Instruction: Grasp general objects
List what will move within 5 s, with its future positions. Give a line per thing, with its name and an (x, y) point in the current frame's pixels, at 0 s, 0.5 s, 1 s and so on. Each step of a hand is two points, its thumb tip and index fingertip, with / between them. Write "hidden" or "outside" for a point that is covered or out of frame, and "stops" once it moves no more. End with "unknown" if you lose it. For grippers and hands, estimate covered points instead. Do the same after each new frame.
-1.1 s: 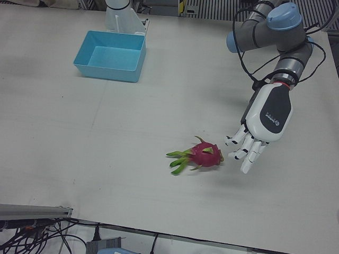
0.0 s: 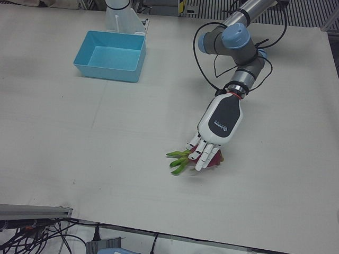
pink dragon fruit with green leaves: (199, 156) (199, 156) (199, 156) (199, 156) (199, 156) (199, 155) (199, 155) (197, 153) (195, 151) (180, 134) (155, 107)
white five-fingered robot hand: (190, 143)/(188, 148) (199, 144)/(186, 167) (198, 144)/(183, 165) (197, 143)/(181, 164) (197, 143)/(181, 164) (197, 143)/(182, 163) (198, 144)/(185, 161) (195, 143)/(184, 158) (193, 142)/(183, 156) (177, 125)/(167, 137) (152, 97)/(141, 108)

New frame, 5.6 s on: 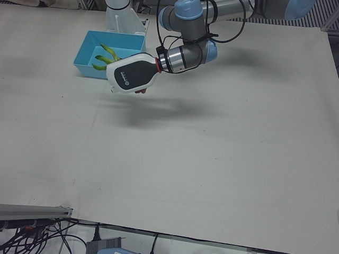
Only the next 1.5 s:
pink dragon fruit with green leaves: (126, 74) (123, 64) (120, 54) (118, 44)
white five-fingered robot hand: (122, 65)/(109, 72) (108, 47)/(93, 57) (93, 30)/(76, 41) (78, 13)/(59, 26)

